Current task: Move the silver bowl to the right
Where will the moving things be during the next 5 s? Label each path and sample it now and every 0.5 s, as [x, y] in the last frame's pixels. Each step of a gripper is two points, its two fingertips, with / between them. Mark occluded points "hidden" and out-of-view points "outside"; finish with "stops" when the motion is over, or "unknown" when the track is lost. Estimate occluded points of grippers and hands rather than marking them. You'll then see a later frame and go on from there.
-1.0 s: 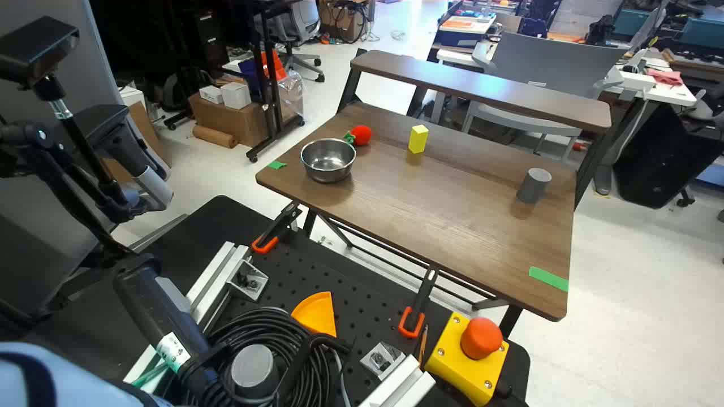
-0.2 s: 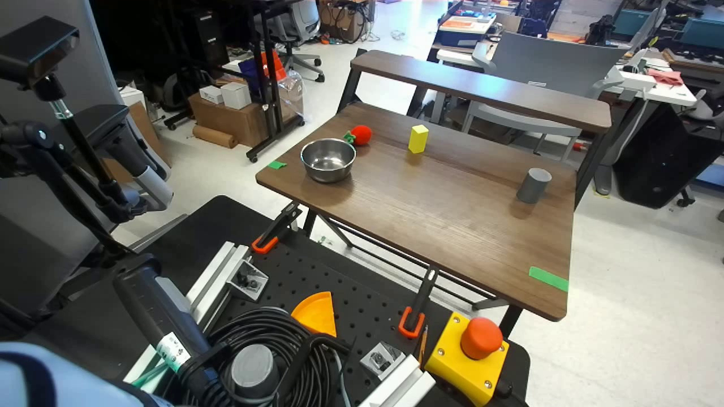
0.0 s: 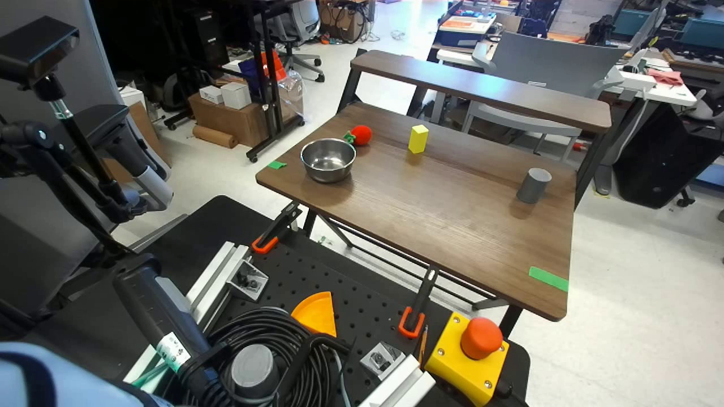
silver bowl: [328, 159] [328, 159] [328, 159] [328, 159] [328, 159] [324, 158] [311, 152] [323, 140] [390, 145] [467, 173] [465, 196]
gripper: outside [362, 61]/[315, 48] [380, 131]/[340, 118] [369, 146]/[334, 135] [362, 163]/[330, 153] [350, 173]/[332, 167] [331, 160]/[329, 159] [335, 143]/[333, 143] [427, 148]/[424, 147] [509, 179]/[504, 178] [496, 204]/[493, 203]

